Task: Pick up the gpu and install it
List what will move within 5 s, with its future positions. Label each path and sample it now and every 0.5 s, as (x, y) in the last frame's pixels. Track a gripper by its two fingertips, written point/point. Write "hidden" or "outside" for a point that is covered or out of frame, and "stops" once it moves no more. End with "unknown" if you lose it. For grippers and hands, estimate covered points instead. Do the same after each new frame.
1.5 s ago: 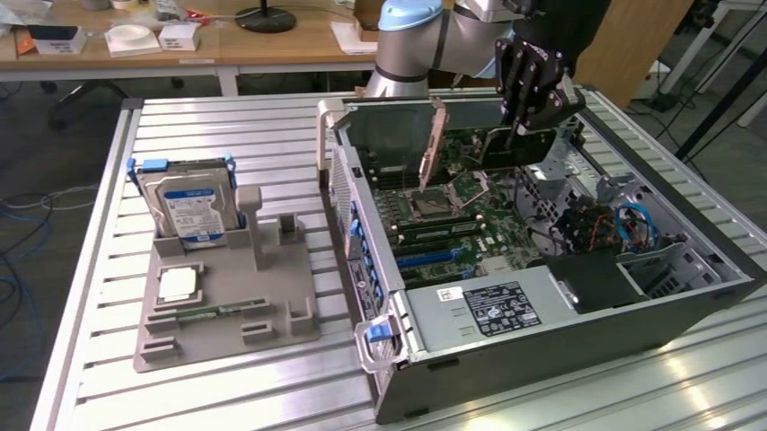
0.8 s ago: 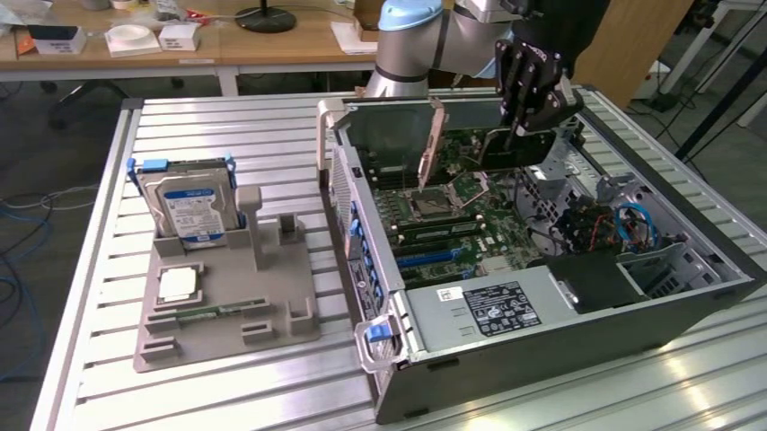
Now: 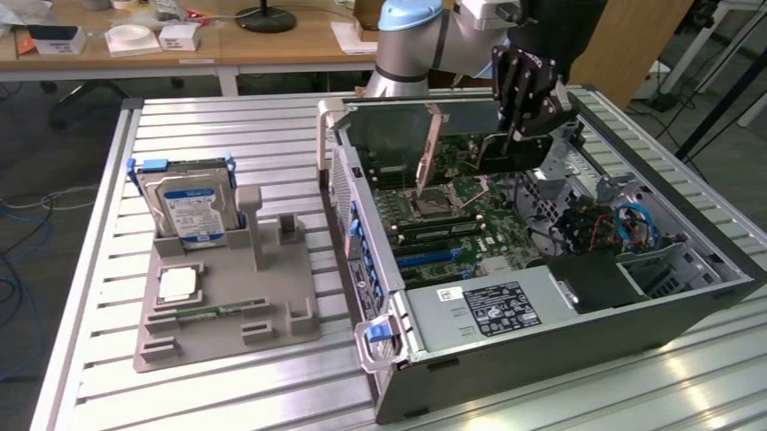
green graphics card with black cooler: (484, 153) (484, 154) (484, 154) (484, 155) (483, 158) (480, 164) (477, 170) (474, 175) (473, 179) stops
gripper: (503, 143)/(509, 151) (503, 144)/(509, 153) (503, 144)/(509, 153) (503, 144)/(509, 153) (502, 147)/(508, 155) (499, 152)/(505, 161) (496, 158)/(502, 167) (494, 163)/(500, 172) (492, 167)/(498, 176) (491, 170)/(497, 178) (490, 172)/(495, 181)

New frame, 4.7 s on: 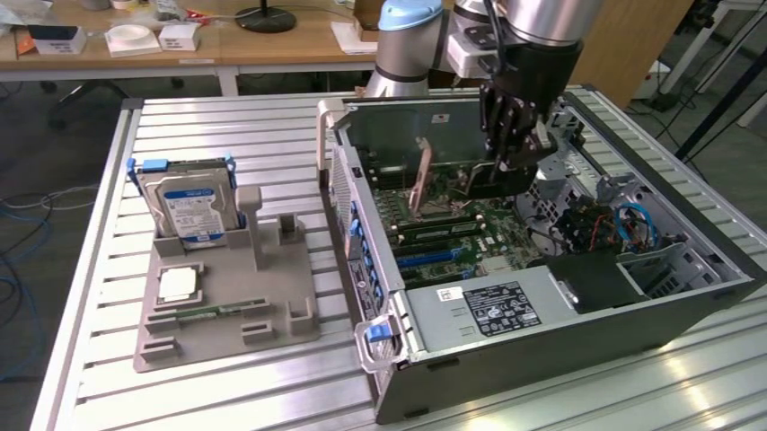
green graphics card with black cooler: (471, 183) (470, 185) (468, 188) (468, 192) (466, 195) (465, 198) (463, 202) (462, 205) (459, 210) (456, 213) (454, 214)
gripper: (491, 171)/(496, 180) (489, 173)/(495, 182) (488, 176)/(494, 185) (487, 179)/(492, 188) (486, 181)/(491, 190) (485, 184)/(490, 193) (483, 188)/(488, 197) (480, 192)/(486, 201) (476, 197)/(481, 206) (473, 201)/(478, 211) (471, 203)/(476, 212)

